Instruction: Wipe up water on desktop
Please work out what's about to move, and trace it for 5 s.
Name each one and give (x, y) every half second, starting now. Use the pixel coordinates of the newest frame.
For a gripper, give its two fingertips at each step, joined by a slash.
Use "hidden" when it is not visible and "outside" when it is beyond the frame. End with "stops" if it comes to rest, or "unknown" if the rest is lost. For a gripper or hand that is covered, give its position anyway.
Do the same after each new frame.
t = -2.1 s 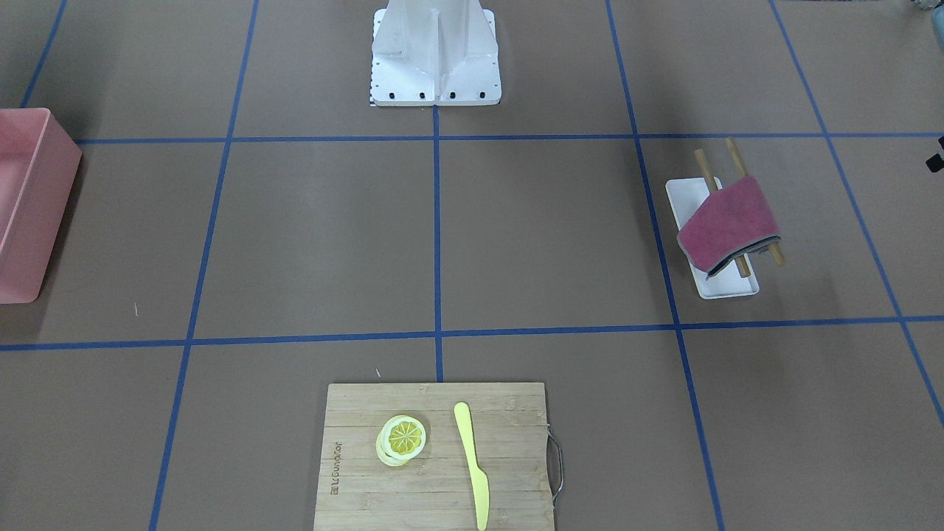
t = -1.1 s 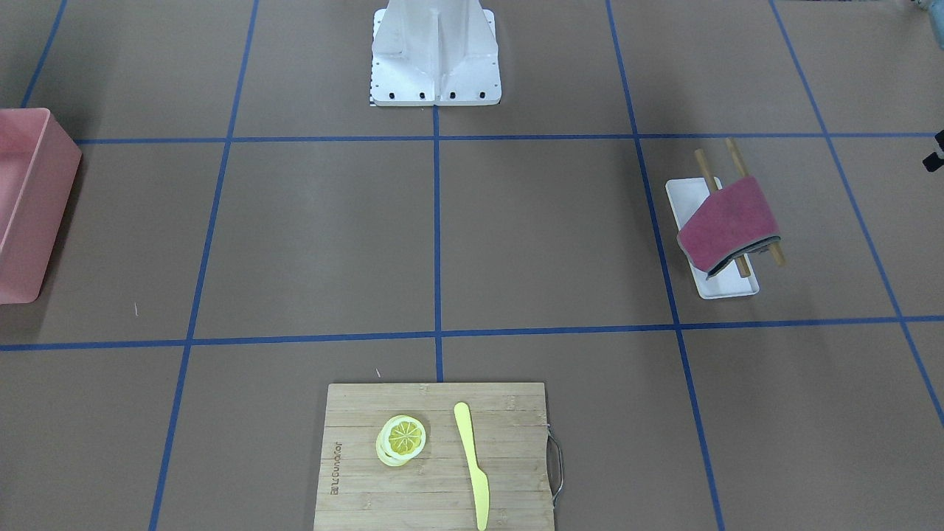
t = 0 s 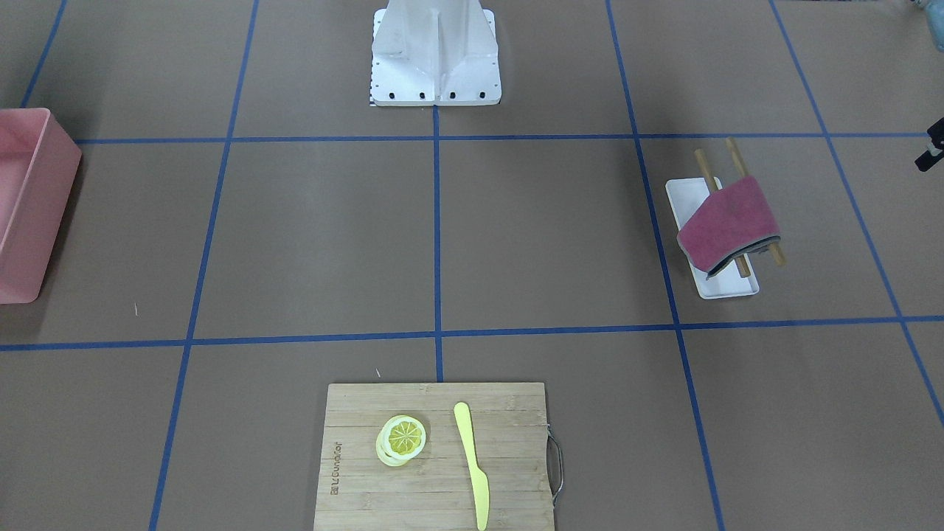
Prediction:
robot's left gripper: outside/(922, 168) outside/(919, 168) (934, 188)/(887, 178) (841, 189)/(798, 188) (796, 192)/(753, 195) (787, 203)/(750, 207) (781, 207)/(749, 211) (778, 210)/(746, 213) (772, 211)/(743, 214) (760, 212)/(751, 213) (761, 208)/(752, 209)

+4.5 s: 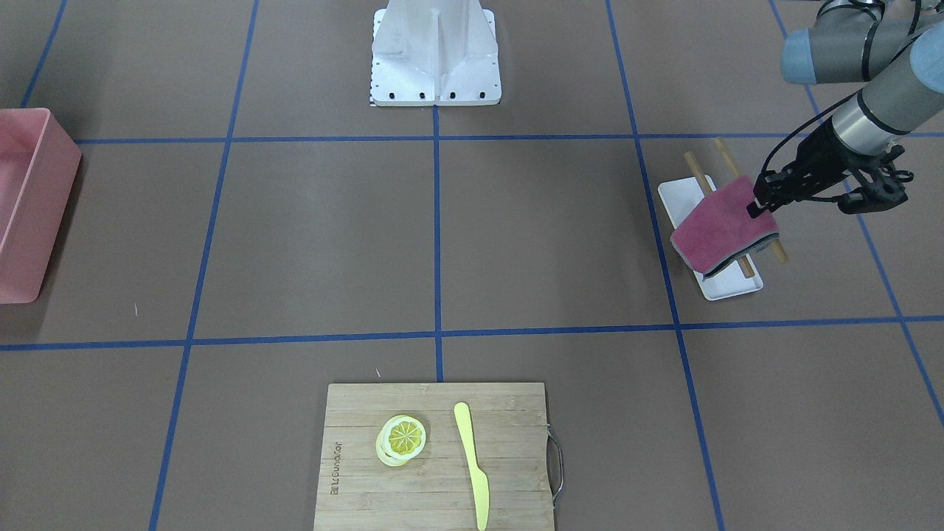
pink cloth: (724, 227) (725, 227) (726, 226) (727, 225) (727, 218) (727, 212) (697, 209) (602, 214) (511, 230) (421, 246) (396, 237)
robot's left gripper: (760, 212)/(751, 213) (761, 208)/(752, 209) (762, 209)/(753, 209) (763, 210)/(753, 211) (765, 210)/(753, 211) (759, 208)/(758, 208) (734, 189)/(732, 189) (615, 191)/(613, 191) (482, 210)/(480, 211) (417, 222)/(415, 223) (393, 211)/(391, 211)
robot's right gripper: outside outside outside outside outside outside outside (9, 186)/outside (199, 184)/(149, 220) (340, 156)/(296, 193) (389, 148)/(347, 183)

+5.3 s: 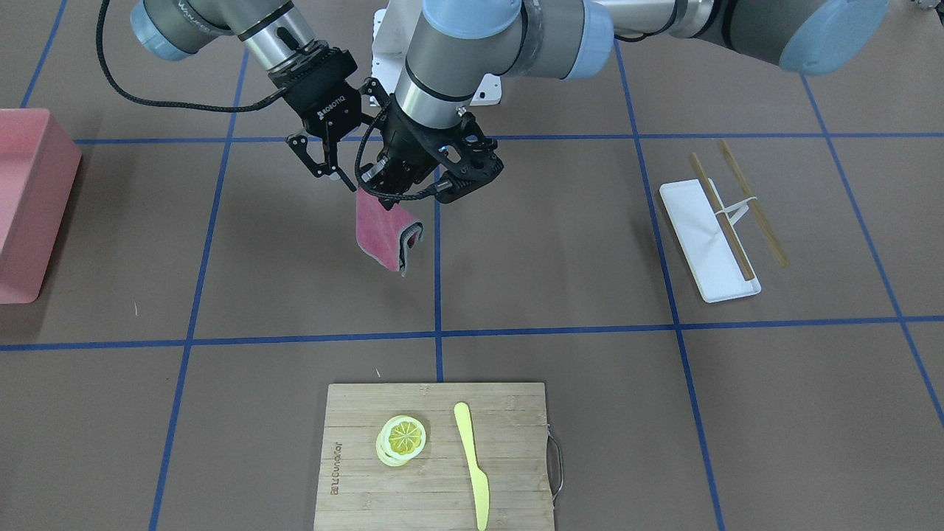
pink cloth: (386, 232) (385, 220) (392, 211) (360, 209) (296, 207) (233, 205) (232, 205) (238, 205) (245, 205) (273, 203) (307, 201)
robot's left gripper: (388, 204)/(386, 204) (383, 192)/(381, 193) (390, 188)/(375, 194) (475, 188)/(429, 206) (569, 190)/(525, 208) (597, 187)/(556, 205) (609, 188)/(568, 207) (698, 210)/(654, 224) (853, 211)/(800, 215) outside/(889, 186) outside/(895, 184)
robot's right gripper: (399, 152)/(357, 185) (401, 161)/(361, 189) (387, 175)/(381, 180) (395, 173)/(392, 175) (362, 171)/(359, 172) (211, 187)/(208, 187) (246, 183)/(243, 184) (354, 161)/(352, 161) (263, 185)/(260, 186) (212, 189)/(209, 189) (372, 182)/(369, 182)

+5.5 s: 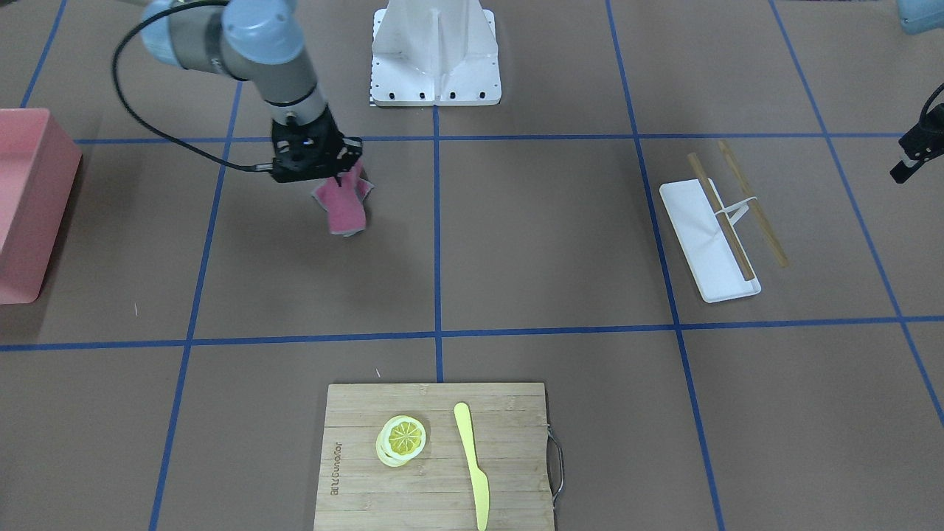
pink cloth: (344, 199) hidden hidden hidden (2, 192) stops
robot's left gripper: outside/(899, 178) outside/(904, 171) outside/(902, 162) outside/(905, 160) outside/(933, 147) outside stops
robot's right gripper: (335, 179)/(333, 179) (135, 157)/(132, 158) outside outside outside outside outside outside outside outside outside

